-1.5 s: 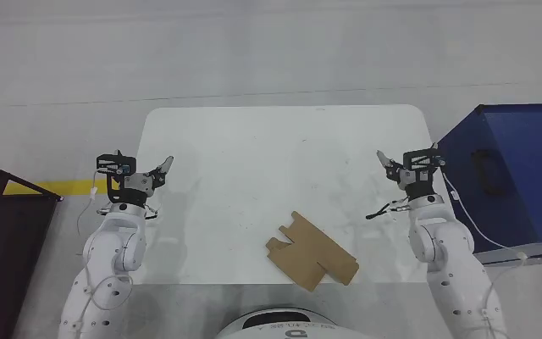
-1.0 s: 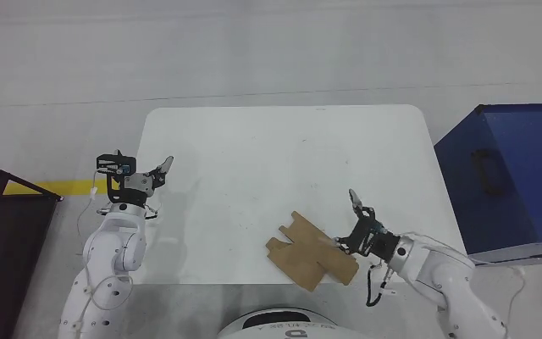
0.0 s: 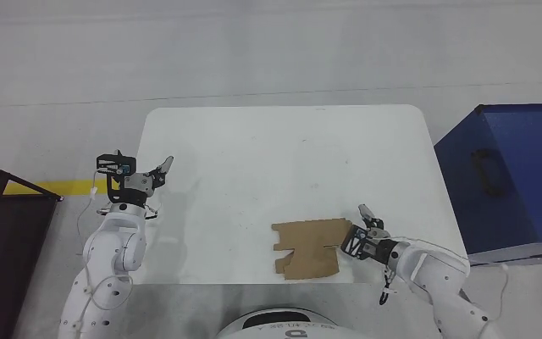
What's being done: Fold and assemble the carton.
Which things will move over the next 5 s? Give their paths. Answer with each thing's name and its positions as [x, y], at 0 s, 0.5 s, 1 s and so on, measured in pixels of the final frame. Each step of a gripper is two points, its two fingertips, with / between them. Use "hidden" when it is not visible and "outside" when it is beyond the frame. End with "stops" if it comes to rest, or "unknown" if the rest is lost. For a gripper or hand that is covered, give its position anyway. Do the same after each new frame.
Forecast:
brown cardboard carton: [311, 247] [311, 246] [312, 244] [312, 244] [310, 208] [348, 133] [342, 111] [324, 101] [307, 91] stops
robot's right gripper: [338, 250]/[360, 207] [342, 240]/[359, 198] [342, 237]/[345, 215] [332, 241]/[333, 220] [328, 192]/[328, 191] [395, 110]/[396, 110] [393, 102]/[394, 102] [353, 102]/[353, 102] [306, 95]/[307, 95] [265, 108]/[265, 108] [267, 99]/[267, 99]

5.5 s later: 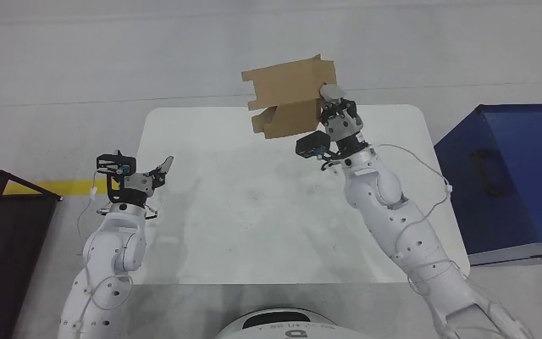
brown cardboard carton: [292, 97] [320, 93] [316, 94] [296, 103] [275, 112] [255, 120] [243, 120] [230, 120] [235, 122] [248, 118] [260, 112]
robot's left gripper: [119, 151]/[175, 158] [119, 151]/[175, 158] [123, 150]/[179, 158] [186, 147]/[228, 183] [212, 133]/[258, 176] [210, 126]/[264, 164] [188, 118]/[246, 150] [171, 116]/[230, 145] [166, 117]/[223, 145] [165, 125]/[219, 153] [176, 136]/[213, 153]
robot's right gripper: [322, 84]/[322, 84] [348, 82]/[348, 82] [346, 84]/[346, 83] [318, 92]/[319, 91] [282, 109]/[283, 109] [273, 115]/[274, 115] [265, 123]/[265, 123] [253, 138]/[254, 138] [258, 132]/[258, 132] [278, 114]/[279, 114] [290, 111]/[291, 110]

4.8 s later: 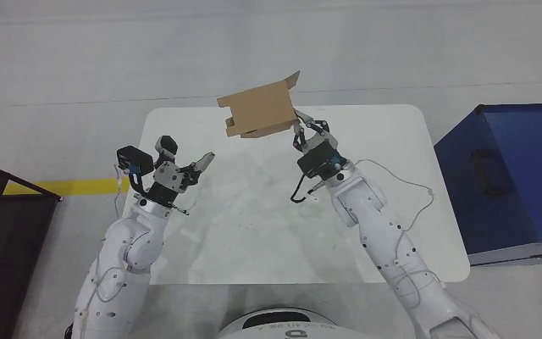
brown cardboard carton: [261, 109] [258, 117] [253, 125] [255, 125] [246, 132] [257, 127] [252, 131] [247, 136] [247, 136] [253, 135] [257, 139]
robot's left gripper: [171, 136]/[215, 156] [170, 124]/[204, 144] [177, 106]/[218, 132] [185, 103]/[235, 136] [185, 102]/[235, 136] [166, 106]/[213, 132] [183, 105]/[236, 144] [189, 107]/[241, 146] [176, 107]/[229, 142] [154, 109]/[208, 132] [179, 110]/[230, 136]
robot's right gripper: [290, 110]/[290, 109] [289, 116]/[289, 116] [281, 122]/[282, 121] [278, 124]/[278, 124] [273, 126]/[273, 126] [284, 124]/[284, 123] [275, 129]/[276, 128] [267, 134]/[268, 133] [273, 130]/[273, 129] [277, 130]/[277, 130] [281, 135]/[281, 134]

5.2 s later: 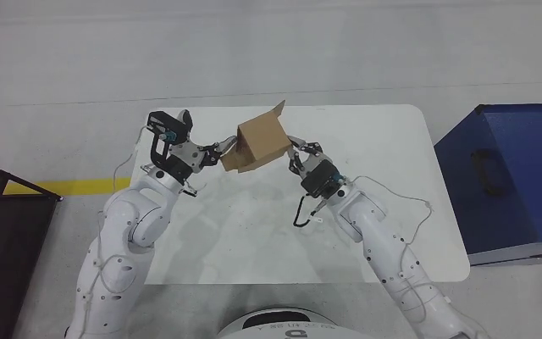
robot's left gripper: [189, 112]/[239, 141] [198, 114]/[246, 145] [189, 118]/[238, 151] [207, 126]/[250, 169] [209, 123]/[253, 166] [204, 131]/[246, 178] [207, 131]/[251, 174] [200, 131]/[245, 172] [201, 132]/[245, 172] [191, 122]/[240, 164] [183, 126]/[224, 156]
robot's right gripper: [282, 136]/[282, 136] [275, 144]/[276, 143] [290, 138]/[291, 137] [288, 142]/[288, 142] [287, 143]/[288, 143] [291, 141]/[292, 140] [281, 147]/[282, 146] [282, 147]/[282, 146] [277, 148]/[278, 147] [280, 145]/[280, 145] [286, 140]/[287, 140]

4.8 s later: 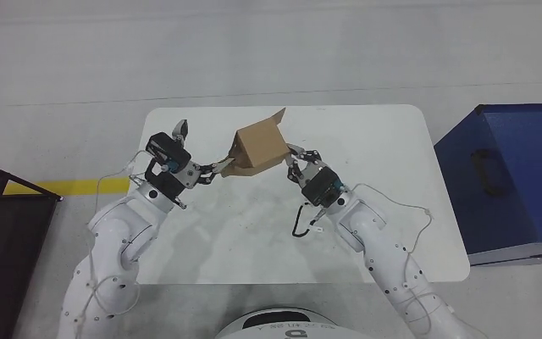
brown cardboard carton: [258, 147] [267, 140] [274, 138] [275, 141] [273, 145] [272, 148] [275, 148] [278, 147] [281, 144] [284, 141] [285, 139]
robot's left gripper: [186, 120]/[236, 162] [178, 127]/[209, 150] [206, 150]/[185, 132] [226, 161]/[200, 134] [238, 158]/[223, 144] [240, 159]/[224, 144] [242, 159]/[225, 143] [238, 157]/[215, 138] [230, 167]/[195, 153] [252, 154]/[238, 147] [257, 150]/[248, 145]
robot's right gripper: [280, 144]/[281, 144] [295, 136]/[296, 136] [298, 136]/[298, 136] [298, 139]/[298, 139] [296, 145]/[296, 144] [291, 150]/[291, 149] [282, 155]/[282, 155] [284, 154]/[285, 153] [313, 137]/[314, 136] [311, 138]/[312, 138] [304, 140]/[305, 140]

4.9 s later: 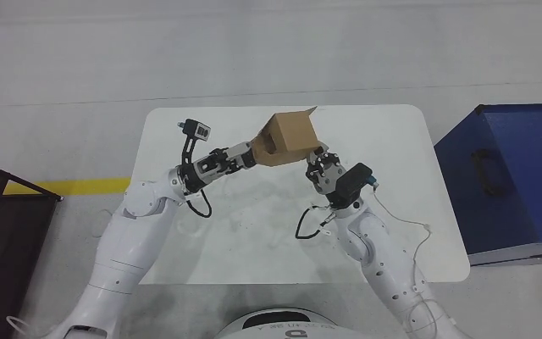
brown cardboard carton: [286, 138] [281, 142] [275, 145] [283, 143] [283, 142] [281, 143] [276, 145] [276, 147] [277, 150] stops
robot's left gripper: [257, 150]/[247, 144] [254, 147]/[245, 143] [250, 149]/[241, 145] [239, 158]/[228, 154] [252, 157]/[243, 155] [255, 154]/[249, 152] [256, 152]/[252, 150] [254, 152]/[251, 150] [253, 155]/[249, 152] [256, 160]/[255, 159] [258, 160]/[257, 158]
robot's right gripper: [305, 140]/[306, 140] [299, 143]/[300, 142] [298, 147]/[298, 147] [306, 144]/[306, 144] [305, 144]/[305, 144] [301, 145]/[301, 145] [293, 148]/[293, 148] [296, 149]/[296, 149] [300, 148]/[301, 148] [297, 150]/[298, 150] [293, 155]/[293, 155]

